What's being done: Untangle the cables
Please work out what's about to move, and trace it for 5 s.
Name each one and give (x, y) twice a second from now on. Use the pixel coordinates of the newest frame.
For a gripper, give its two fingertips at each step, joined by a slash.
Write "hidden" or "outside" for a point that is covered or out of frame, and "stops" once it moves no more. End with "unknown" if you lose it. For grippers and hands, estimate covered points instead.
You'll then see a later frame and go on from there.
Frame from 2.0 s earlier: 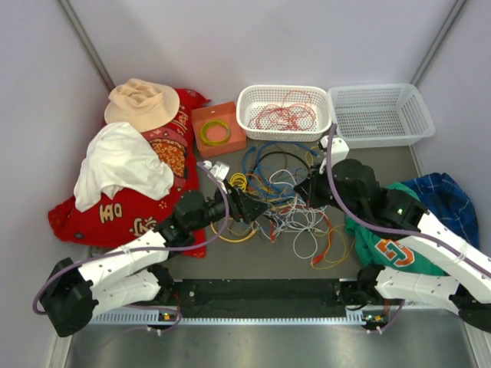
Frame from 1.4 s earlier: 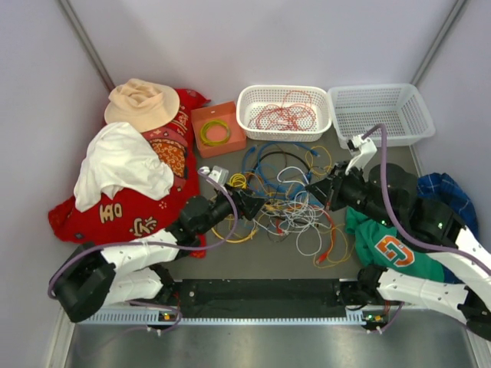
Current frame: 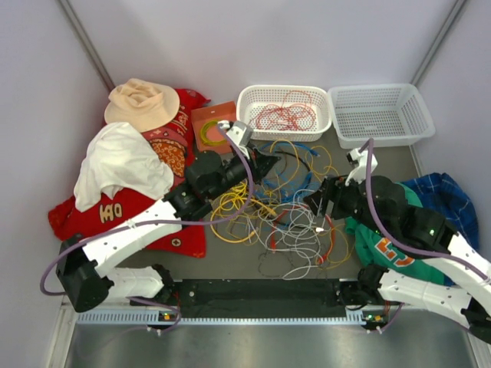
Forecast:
short thin yellow wire: (285, 170) (283, 165) (282, 163) (282, 162) (282, 160) (287, 159) (289, 160) (290, 163) (290, 166) (290, 169) (285, 166)
robot's left gripper: (280, 156)/(280, 156) (277, 151)/(277, 151) (277, 150)/(277, 150) (277, 150)/(277, 150) (277, 149)/(277, 149) (269, 157)/(269, 157) (236, 154)/(263, 160) (221, 149)/(247, 152) (242, 139)/(266, 149) (268, 143)/(287, 166) (284, 145)/(284, 145)
robot's right gripper: (305, 197)/(325, 193) (294, 194)/(306, 190) (276, 206)/(293, 199) (275, 189)/(289, 183) (270, 185)/(271, 184) (309, 169)/(309, 169) (323, 161)/(323, 161) (321, 151)/(321, 151) (307, 166)/(307, 166) (304, 171)/(304, 171) (305, 173)/(305, 173)

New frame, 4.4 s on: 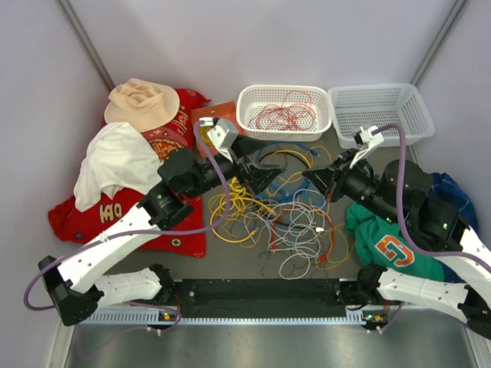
short thin yellow wire: (290, 169) (288, 168) (261, 152) (244, 108) (224, 91) (219, 119) (216, 115) (216, 124) (217, 129) stops
robot's left gripper: (266, 143)/(285, 165) (283, 147)/(286, 150) (264, 104)/(264, 104) (230, 60)/(230, 60) (206, 40)/(206, 40) (200, 69)/(200, 69) (189, 57)/(189, 57) (195, 78)/(197, 77) (188, 97)/(210, 90) (203, 127)/(229, 122) (220, 178)/(244, 176)
robot's right gripper: (304, 170)/(304, 170) (304, 173)/(304, 173) (300, 177)/(322, 166) (306, 175)/(330, 164) (307, 174)/(334, 163) (298, 176)/(324, 166) (296, 176)/(322, 167) (293, 178)/(319, 169) (288, 179)/(313, 170) (276, 190)/(298, 181) (270, 194)/(290, 186)

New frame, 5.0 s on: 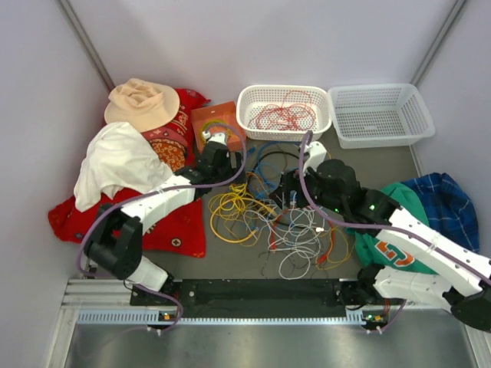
coiled bright yellow cable: (239, 197) (240, 168) (240, 136) (249, 131) (252, 139) (258, 146) (277, 154) (290, 159) (288, 158) (287, 159) (278, 149)
robot's left gripper: (220, 178)/(244, 176) (235, 188)/(235, 188) (234, 122)/(234, 122) (245, 128)/(245, 128) (250, 137)/(250, 137) (214, 139)/(240, 139) (215, 146)/(239, 149) (253, 147)/(263, 171) (285, 161)/(291, 186) (299, 168)/(299, 168) (283, 98)/(283, 98)
robot's right gripper: (270, 194)/(291, 186) (282, 197)/(303, 190) (282, 196)/(302, 189) (279, 170)/(299, 161) (258, 142)/(270, 136) (277, 132)/(277, 132) (318, 118)/(318, 118) (311, 124)/(311, 124) (307, 125)/(307, 125) (309, 126)/(309, 126) (312, 134)/(337, 127)

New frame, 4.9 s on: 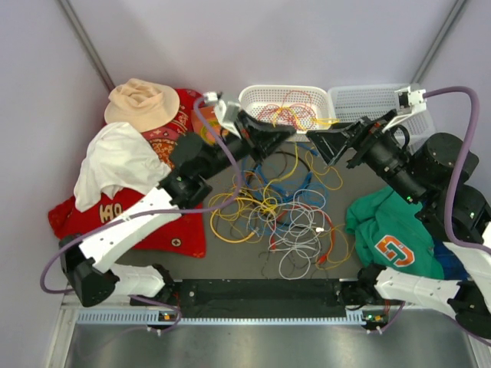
coiled bright yellow cable: (285, 157) (249, 115) (224, 104) (214, 119) (214, 131) stops
long thin yellow wire: (245, 203) (245, 201) (245, 201) (245, 201) (245, 201) (245, 201) (245, 201) (245, 201) (246, 199) (247, 186) (247, 154)
robot's left gripper: (294, 129)/(294, 129) (253, 49)/(253, 49) (222, 43)/(222, 43) (218, 70)/(218, 70) (218, 113)/(220, 113) (209, 112)/(232, 107) (227, 192)/(251, 193) (225, 206)/(247, 214) (233, 209)/(238, 211) (233, 171)/(233, 171) (212, 99)/(212, 99)
robot's right gripper: (309, 131)/(333, 124) (324, 145)/(349, 139) (310, 163)/(336, 156) (297, 171)/(324, 163) (296, 173)/(323, 165) (292, 180)/(318, 173) (286, 199)/(309, 192) (290, 201)/(312, 196) (294, 201)/(317, 197) (298, 201)/(320, 197) (298, 197)/(321, 192)

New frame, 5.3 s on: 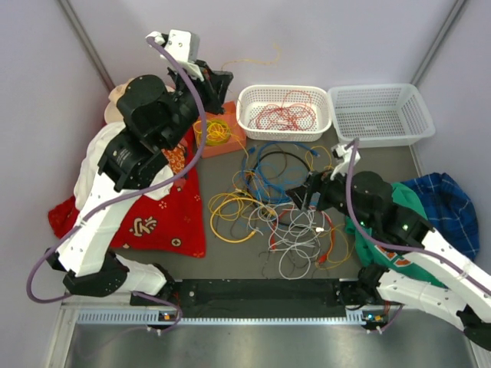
long thin yellow wire: (246, 132) (254, 128) (283, 118) (319, 101) (342, 88) (323, 99) (318, 104) (320, 104) (293, 92) (271, 107) (235, 123)
robot's left gripper: (230, 74)/(230, 74) (238, 77)/(238, 77) (234, 89)/(240, 90) (196, 131)/(226, 135) (236, 114)/(257, 142) (274, 122)/(287, 158) (297, 140)/(299, 145) (290, 104)/(290, 104) (267, 65)/(267, 65) (220, 64)/(220, 64) (206, 66)/(206, 66)
robot's right gripper: (287, 190)/(308, 183) (246, 161)/(266, 151) (248, 153)/(248, 153) (310, 95)/(310, 95) (305, 111)/(305, 111) (293, 127)/(293, 127) (289, 133)/(289, 133) (303, 147)/(328, 141) (291, 193)/(313, 185) (294, 196)/(316, 189) (295, 201)/(318, 194)

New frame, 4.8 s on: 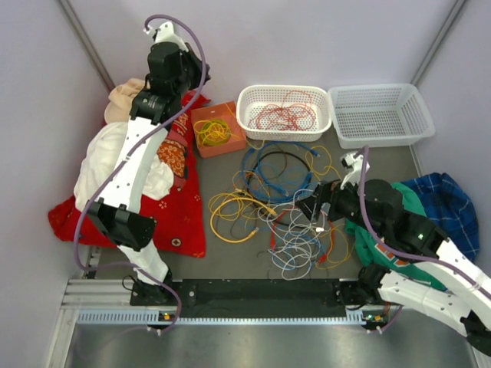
long thin yellow wire: (238, 123) (229, 124) (221, 125) (213, 126) (213, 127) (215, 129) (212, 123) (213, 124) (216, 130) stops
robot's left gripper: (206, 67)/(206, 67) (204, 74)/(204, 74) (196, 75)/(196, 75) (193, 94)/(193, 94) (176, 78)/(176, 78) (203, 90)/(203, 90) (186, 84)/(186, 84) (186, 87)/(186, 87) (197, 112)/(197, 112) (212, 121)/(212, 121) (201, 123)/(223, 119)
robot's right gripper: (296, 201)/(320, 194) (292, 202)/(316, 195) (291, 201)/(315, 194) (286, 200)/(311, 193) (285, 200)/(310, 193) (285, 199)/(310, 192) (285, 199)/(310, 192) (283, 201)/(309, 194) (281, 201)/(306, 194) stops

